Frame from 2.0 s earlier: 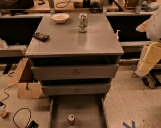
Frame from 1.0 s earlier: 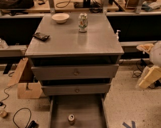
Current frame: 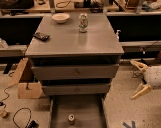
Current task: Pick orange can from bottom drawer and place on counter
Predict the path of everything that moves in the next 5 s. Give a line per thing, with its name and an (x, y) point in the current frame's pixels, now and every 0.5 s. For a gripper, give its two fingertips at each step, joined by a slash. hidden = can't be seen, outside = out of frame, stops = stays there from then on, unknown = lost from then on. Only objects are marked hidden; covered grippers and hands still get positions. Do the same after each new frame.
robot gripper: (131, 62)/(131, 98) (119, 72)/(121, 106) (108, 82)/(110, 114) (102, 89)/(105, 121) (95, 92)/(98, 123) (86, 97)/(88, 125) (77, 99)/(78, 126) (75, 100)/(77, 126) (70, 101)/(72, 126) (68, 103)/(71, 126) (68, 104)/(72, 127)

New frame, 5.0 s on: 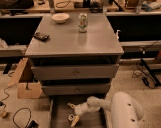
orange can: (72, 120) (72, 120) (71, 119) (70, 121) (71, 118) (79, 108) (88, 94) (92, 85) (92, 83) (89, 67) (87, 44)
robot gripper: (68, 104)/(72, 127) (68, 109)/(71, 126) (66, 114)/(69, 125) (66, 116)/(68, 126) (67, 114)/(68, 123) (74, 102)/(76, 112) (84, 87)/(85, 96) (87, 78)/(89, 88) (87, 76)/(89, 86) (85, 58)/(84, 68) (83, 34)/(81, 44)

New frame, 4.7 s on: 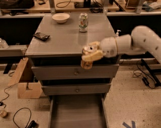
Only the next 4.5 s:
orange can: (88, 57) (86, 38) (89, 28) (94, 26) (94, 27) (94, 27) (95, 32) (97, 38) stops
robot gripper: (84, 48)/(82, 58) (83, 27)/(80, 37) (86, 18)/(82, 27) (91, 17)/(87, 25) (92, 18)/(88, 26) (91, 18)/(87, 26) (95, 17)/(86, 28) (102, 13)/(87, 28) (113, 5)/(97, 21) (120, 0)/(106, 17)

